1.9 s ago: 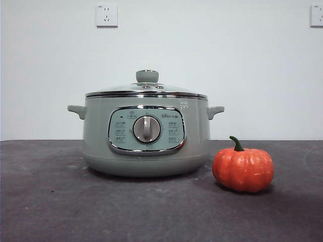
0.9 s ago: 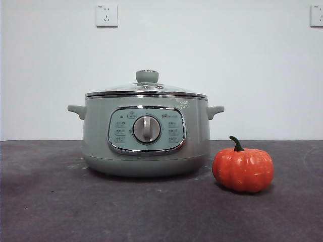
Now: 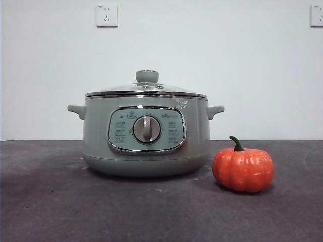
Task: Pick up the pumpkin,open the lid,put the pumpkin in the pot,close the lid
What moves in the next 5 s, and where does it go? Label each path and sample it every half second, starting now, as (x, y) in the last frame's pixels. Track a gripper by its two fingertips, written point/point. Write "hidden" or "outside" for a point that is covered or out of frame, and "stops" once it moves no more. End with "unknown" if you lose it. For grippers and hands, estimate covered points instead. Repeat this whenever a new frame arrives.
orange pumpkin: (243, 169) (243, 169) (243, 169) (243, 169) (243, 169) (244, 169) (246, 142) (260, 57) (272, 2) stops
left gripper: outside outside outside outside outside outside outside outside (114, 40)/(141, 24) (135, 77)/(167, 70) (139, 82)/(164, 79)
right gripper: outside outside outside (233, 98)/(273, 113) (225, 139)/(266, 143) (221, 170)/(263, 164) (222, 146)/(265, 141) (234, 56)/(280, 60) outside outside outside

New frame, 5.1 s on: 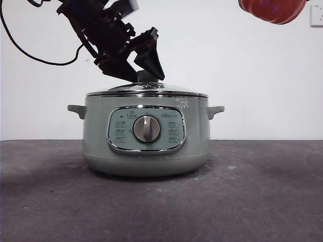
orange pumpkin: (273, 1) (272, 0) (256, 8) (198, 51) (150, 108) hidden hidden hidden hidden hidden hidden
glass lid with green knob: (147, 88) (146, 83) (140, 63) hidden hidden hidden hidden (96, 3) (132, 47) (144, 76) (146, 85)
left gripper: (140, 82)/(163, 79) (140, 77)/(159, 74) (132, 52)/(153, 49) outside outside outside outside outside (133, 44)/(155, 44) (137, 65)/(158, 64) (139, 77)/(159, 76)
right gripper: outside outside outside (176, 46)/(216, 55) (130, 112)/(162, 112) (130, 131)/(162, 129) (156, 40)/(194, 44) outside outside outside outside

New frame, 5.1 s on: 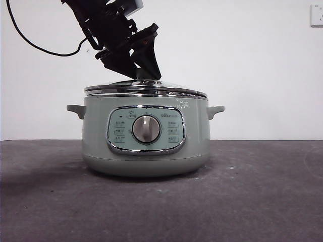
left gripper: (139, 80)/(159, 78) (140, 81)/(160, 80) (140, 79)/(160, 78) (120, 36)/(147, 25) outside outside outside outside outside outside outside

